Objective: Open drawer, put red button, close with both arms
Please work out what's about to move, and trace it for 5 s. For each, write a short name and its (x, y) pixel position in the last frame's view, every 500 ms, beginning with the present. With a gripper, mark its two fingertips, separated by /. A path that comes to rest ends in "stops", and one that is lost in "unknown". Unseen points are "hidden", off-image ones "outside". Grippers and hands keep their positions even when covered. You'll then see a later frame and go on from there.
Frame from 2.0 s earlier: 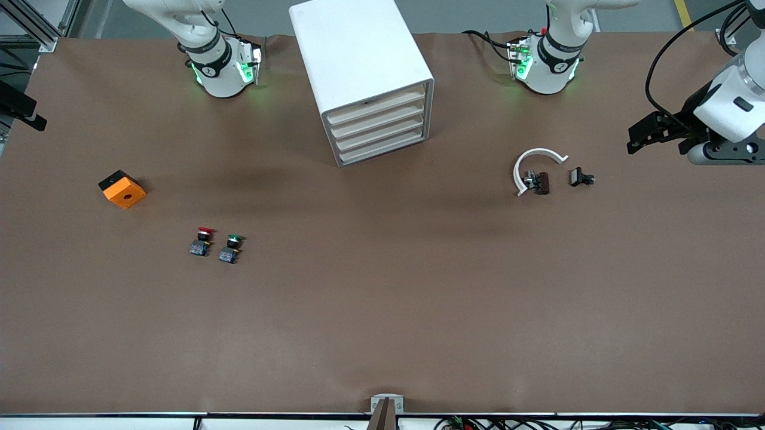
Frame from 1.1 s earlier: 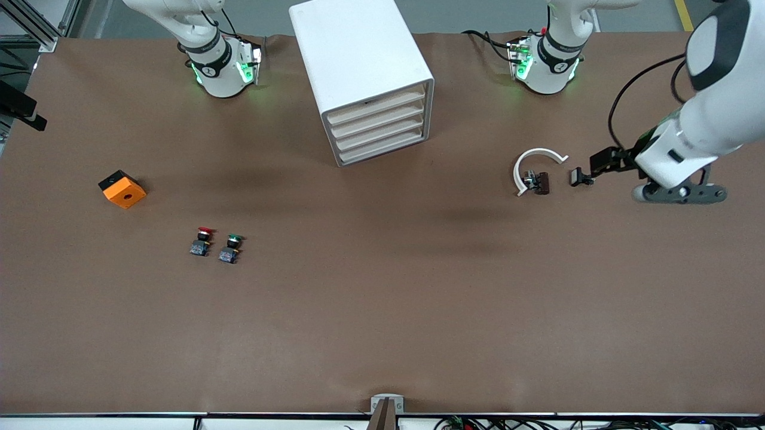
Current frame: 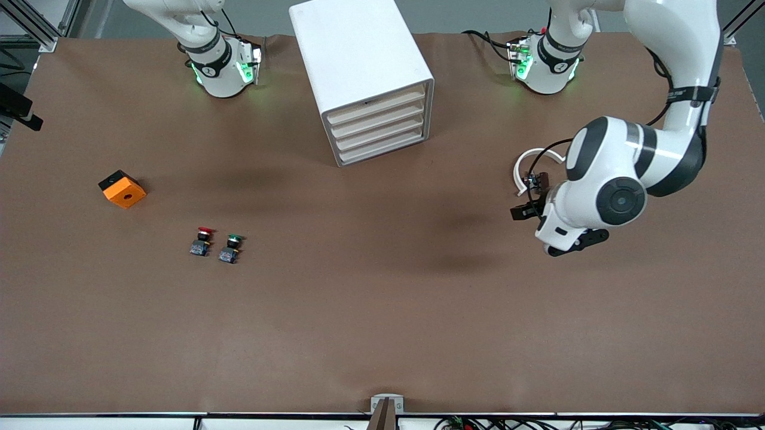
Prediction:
white cabinet drawer: (367, 74) (367, 74) (367, 74) (367, 74) (367, 74) (367, 74) (367, 74) (367, 74) (369, 81) (376, 104) (383, 128)
robot's left gripper: (519, 210)/(554, 199) (484, 215)/(511, 193) (442, 210)/(458, 182) (420, 176)/(432, 147) (412, 161)/(418, 135) (405, 131)/(409, 107) (409, 118)/(412, 105) (402, 105)/(404, 98) (405, 108)/(405, 106) (417, 141)/(418, 137) (423, 163)/(424, 156)
robot's right gripper: outside/(39, 126) outside/(42, 138) (17, 155)/(62, 157) (39, 188)/(82, 191) (82, 216)/(120, 220) (126, 233)/(160, 239) (150, 254)/(181, 260) (159, 254)/(190, 261) (176, 250)/(204, 258) (178, 247)/(207, 255) (181, 246)/(209, 254)

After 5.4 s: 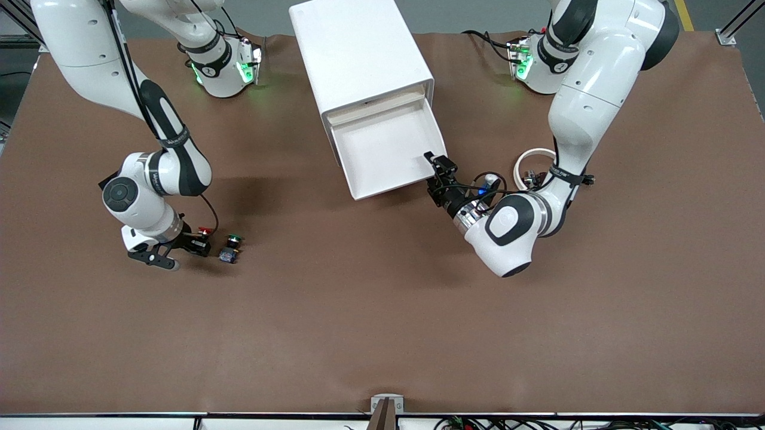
red push button: (202, 241) (232, 221) (261, 200) (297, 177) (358, 145) (369, 151) (381, 157) (386, 161) stops
robot's left gripper: (423, 169)/(426, 154) (422, 183)/(428, 157) (430, 191)/(445, 162) (438, 214)/(463, 187) (438, 225)/(467, 203) (425, 238)/(455, 220) (421, 240)/(452, 224) (417, 239)/(449, 225) (409, 228)/(441, 217) (397, 211)/(430, 202) (391, 202)/(423, 194)
robot's right gripper: (188, 249)/(203, 254) (186, 245)/(199, 249) (205, 221)/(218, 229) (288, 180)/(299, 191) (347, 148)/(359, 158) (371, 147)/(382, 156) (374, 157)/(385, 166) (371, 152)/(395, 170) (357, 163)/(385, 183) (289, 184)/(325, 201) (175, 196)/(218, 202)

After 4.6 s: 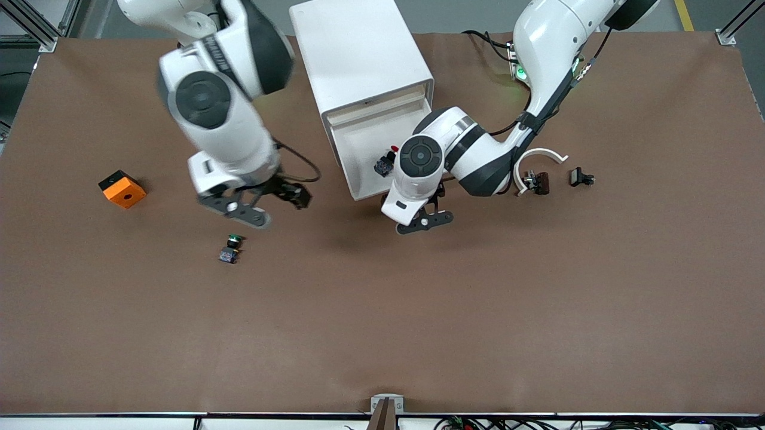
white cabinet drawer: (388, 145) (388, 145) (386, 136) (382, 124) (372, 91) (368, 77) stops
robot's left gripper: (395, 207)/(427, 199) (389, 200)/(422, 191) (382, 192)/(414, 181) (376, 182)/(406, 169) (364, 161)/(394, 149) (355, 147)/(383, 134) (351, 143)/(379, 128) (352, 146)/(380, 130) (388, 191)/(416, 171) (443, 195)/(475, 177) (561, 165)/(605, 159)
robot's right gripper: (261, 190)/(299, 204) (143, 196)/(187, 200) (65, 186)/(111, 190) (46, 175)/(91, 181) (15, 148)/(63, 154) (20, 141)/(68, 147) (14, 130)/(61, 137) (24, 127)/(70, 133) (19, 125)/(67, 130) (9, 124)/(58, 130) (8, 123)/(57, 128)

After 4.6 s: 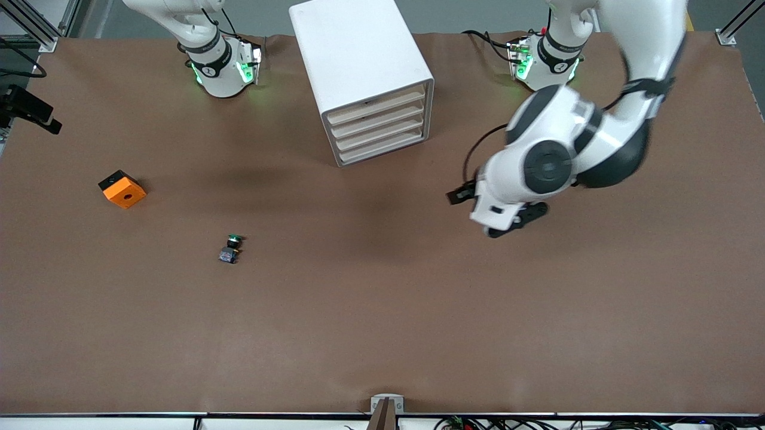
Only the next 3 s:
robot's left gripper: (455, 194)/(489, 177) (583, 158)/(627, 155) (658, 151)/(701, 154) (660, 173)/(706, 176) (642, 181)/(688, 187) (621, 182)/(670, 188) (630, 176)/(681, 182)

